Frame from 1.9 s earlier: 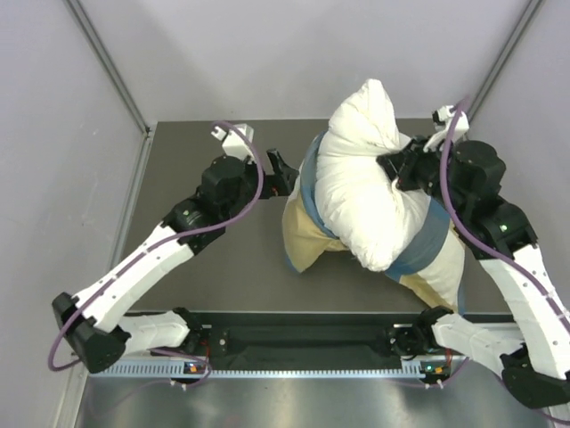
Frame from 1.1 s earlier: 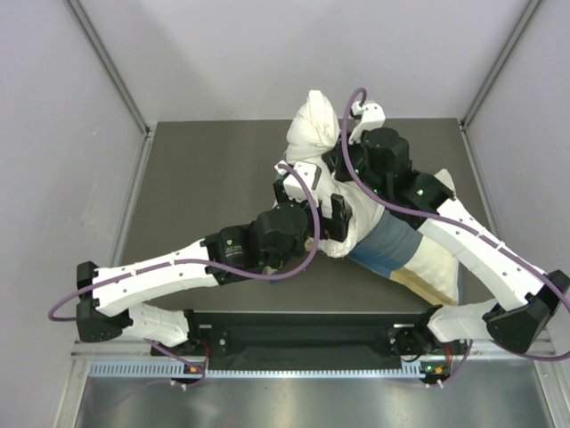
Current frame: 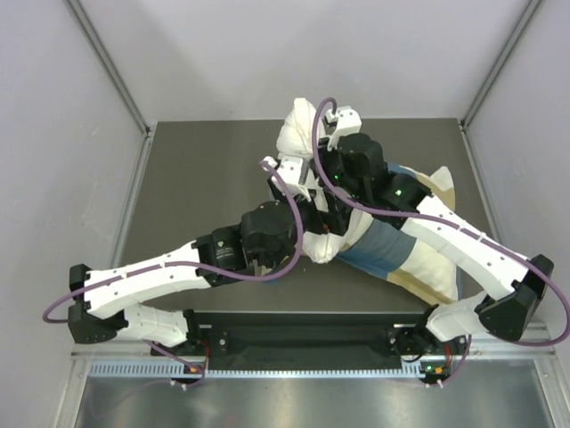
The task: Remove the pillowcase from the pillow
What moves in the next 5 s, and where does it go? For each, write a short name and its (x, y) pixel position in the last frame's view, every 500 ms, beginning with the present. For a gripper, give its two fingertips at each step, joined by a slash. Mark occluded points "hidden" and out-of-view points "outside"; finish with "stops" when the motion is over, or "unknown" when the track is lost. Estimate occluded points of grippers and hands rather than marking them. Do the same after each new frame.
white pillow: (357, 206) (357, 206) (358, 207) (355, 206) (348, 203) (347, 203) (347, 204) (346, 204) (335, 204) (322, 204) (321, 203)
blue, tan and cream checked pillowcase: (385, 231) (383, 231) (382, 230) (380, 228) (379, 223) (379, 224) (380, 225) (380, 225) (373, 223) (360, 219) (357, 218)
robot's left gripper: (316, 190)/(353, 198) (315, 199)/(354, 206) (320, 206)/(352, 211) (317, 201)/(319, 201) (288, 192)/(290, 192) (292, 201)/(294, 201) (289, 203)/(291, 204) (284, 200)/(286, 200) (240, 181)/(242, 180) (223, 180)/(225, 179) (228, 177)/(230, 176)
robot's right gripper: (312, 163)/(313, 162) (310, 164)/(311, 164) (310, 166)/(311, 166) (310, 168)/(331, 163) (377, 152)/(415, 148) (321, 190)/(354, 185) (329, 199)/(362, 199) (333, 195)/(333, 195) (388, 188)/(388, 188) (427, 203)/(429, 204) (389, 219)/(418, 219)

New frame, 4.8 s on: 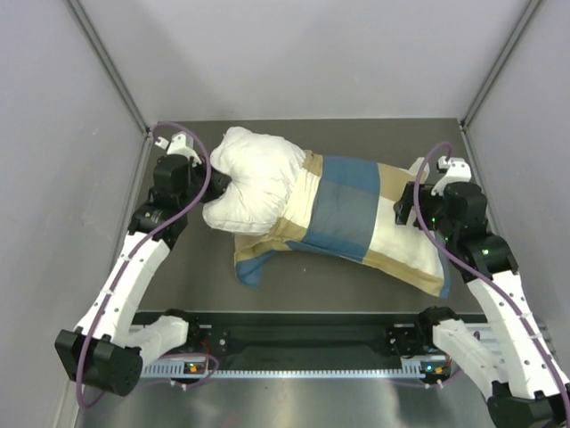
white pillow: (322, 203) (319, 202) (316, 201) (315, 188) (279, 193) (276, 191) (294, 179) (296, 178) (297, 178) (309, 166) (304, 162)
blue, tan and cream checked pillowcase: (359, 218) (352, 218) (351, 218) (352, 198) (315, 206) (308, 212) (324, 210) (328, 211) (329, 211) (352, 177) (350, 170)
robot's left gripper: (227, 179)/(229, 178) (229, 171)/(231, 171) (220, 165)/(221, 165) (203, 172)/(204, 171) (153, 170)/(154, 169) (209, 152)/(211, 151) (241, 139)/(243, 139) (246, 138)/(247, 137) (244, 140)/(245, 139) (233, 137)/(234, 135) (202, 129)/(203, 127)
robot's right gripper: (396, 205)/(427, 206) (381, 233)/(411, 233) (393, 230)/(393, 230) (407, 197)/(407, 197) (462, 210)/(462, 210) (360, 204)/(381, 199) (260, 257)/(283, 237) (231, 238)/(258, 220) (256, 219)/(256, 219) (329, 198)/(329, 198) (396, 189)/(396, 189)

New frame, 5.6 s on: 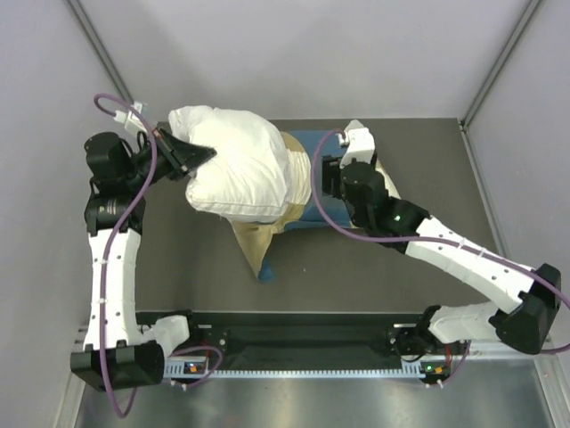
white pillow: (285, 172) (281, 181) (281, 184) (281, 186) (281, 188) (294, 181) (320, 165) (341, 159) (328, 187) (328, 194) (328, 196)
blue, tan and cream checked pillowcase: (322, 185) (326, 186) (328, 185) (330, 186) (332, 186) (340, 188) (354, 193) (375, 180) (379, 166) stops
robot's left gripper: (213, 150)/(214, 149) (212, 174)/(214, 173) (202, 186)/(204, 185) (196, 190)/(197, 189) (192, 195)/(194, 194) (197, 190)/(198, 189) (183, 149)/(184, 148) (169, 130)/(169, 130) (249, 147)/(271, 139) (286, 188)/(317, 189) (306, 202)/(306, 202)
robot's right gripper: (327, 170)/(350, 167) (269, 163)/(295, 156) (266, 172)/(292, 166) (271, 175)/(296, 169) (285, 178)/(308, 174) (315, 173)/(315, 173) (353, 160)/(353, 160) (398, 164)/(398, 164) (353, 188)/(353, 188) (336, 202)/(336, 202) (336, 210)/(336, 210)

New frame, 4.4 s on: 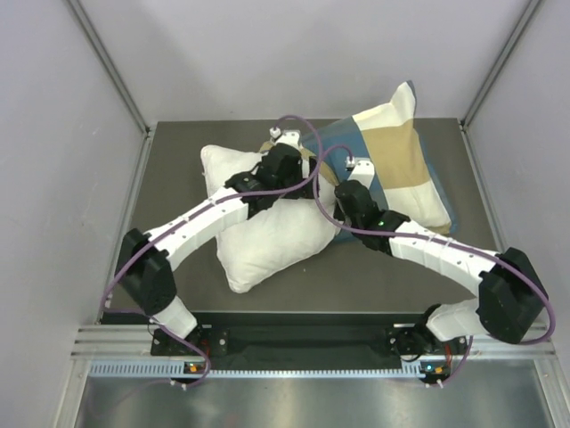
white pillow: (328, 194) (329, 195) (320, 203) (315, 212) (314, 216) (311, 222) (307, 239) (305, 244) (307, 229) (265, 213) (276, 213)
blue, tan and cream checked pillowcase: (379, 168) (376, 168) (368, 169) (361, 195) (363, 201) (360, 220) (352, 254) (349, 269) (334, 266) (290, 243) (301, 246)
robot's left gripper: (286, 186)/(317, 187) (306, 201)/(307, 201) (293, 217)/(294, 217) (289, 231)/(289, 231) (286, 234)/(286, 234) (266, 233)/(267, 233) (250, 231)/(251, 231) (247, 222)/(247, 222) (249, 196)/(249, 196) (210, 173)/(210, 173) (235, 174)/(236, 174)
robot's right gripper: (337, 202)/(337, 202) (335, 210)/(335, 210) (332, 214)/(335, 214) (298, 152)/(322, 142) (267, 192)/(289, 179) (289, 186)/(289, 186) (326, 180)/(326, 180) (353, 184)/(353, 184) (381, 181)/(381, 181) (436, 181)/(436, 181) (366, 197)/(391, 188)

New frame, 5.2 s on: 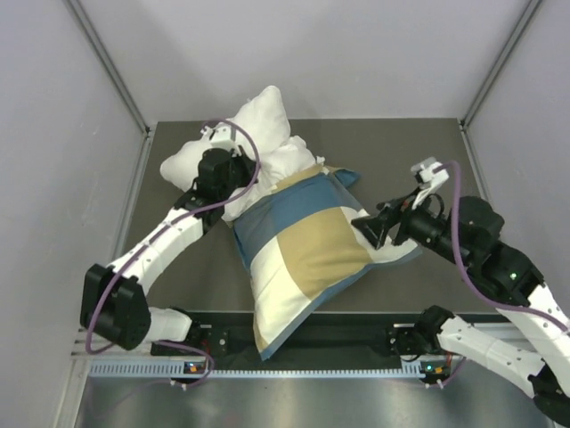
white pillow: (283, 214) (283, 209) (285, 208) (275, 200) (264, 192) (257, 187) (257, 185) (267, 183) (280, 183) (285, 184) (264, 179)
blue, tan and cream checked pillowcase: (307, 248) (309, 244) (312, 245) (308, 224) (304, 203) (301, 187) (301, 182) (313, 170) (326, 160) (331, 159) (307, 154)
robot's left gripper: (257, 166)/(257, 165) (274, 156)/(274, 156) (273, 158)/(274, 158) (217, 164)/(217, 164) (198, 164)/(198, 163) (201, 164)/(201, 164) (202, 165)/(203, 165) (215, 170)/(216, 169) (223, 173)/(223, 173) (227, 176)/(227, 176) (174, 163)/(174, 163)
robot's right gripper: (352, 218)/(374, 205) (308, 272)/(330, 256) (313, 271)/(313, 271) (342, 234)/(342, 234) (381, 201)/(381, 201) (318, 251)/(344, 240) (330, 257)/(330, 257) (381, 208)/(381, 208) (401, 197)/(401, 197) (414, 196)/(414, 196) (504, 183)/(504, 183)

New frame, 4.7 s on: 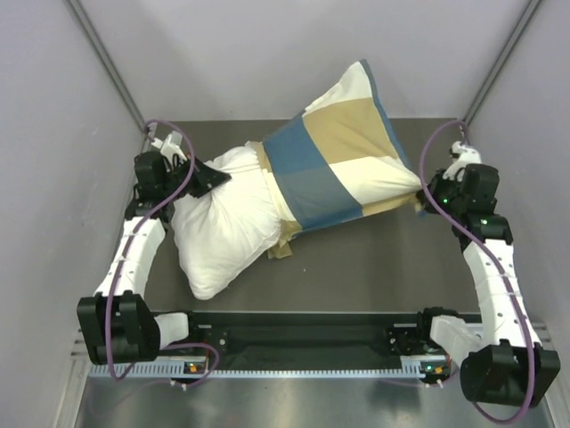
white pillow: (287, 185) (244, 174) (248, 183) (248, 185) (247, 185) (247, 184) (247, 184) (247, 185) (250, 195) (256, 200) (262, 205)
blue, tan and cream checked pillowcase: (333, 159) (282, 150) (299, 159) (301, 160) (301, 159) (301, 157) (301, 157) (301, 157) (299, 155) (296, 154) (293, 154)
robot's left gripper: (225, 175)/(225, 175) (173, 163)/(174, 162) (222, 158)/(222, 158) (220, 163)/(221, 163) (207, 166)/(215, 164) (204, 163)/(212, 162) (202, 163)/(211, 162) (200, 163)/(212, 160) (213, 157)/(247, 161) (253, 195)/(283, 201) (266, 205)/(290, 213)
robot's right gripper: (421, 194)/(421, 194) (494, 177)/(494, 177) (361, 194)/(380, 193) (282, 248)/(304, 240) (233, 236)/(258, 227) (239, 251)/(264, 240) (231, 256)/(257, 242) (223, 249)/(239, 241) (257, 249)/(257, 249) (276, 249)/(276, 249) (293, 238)/(293, 238)

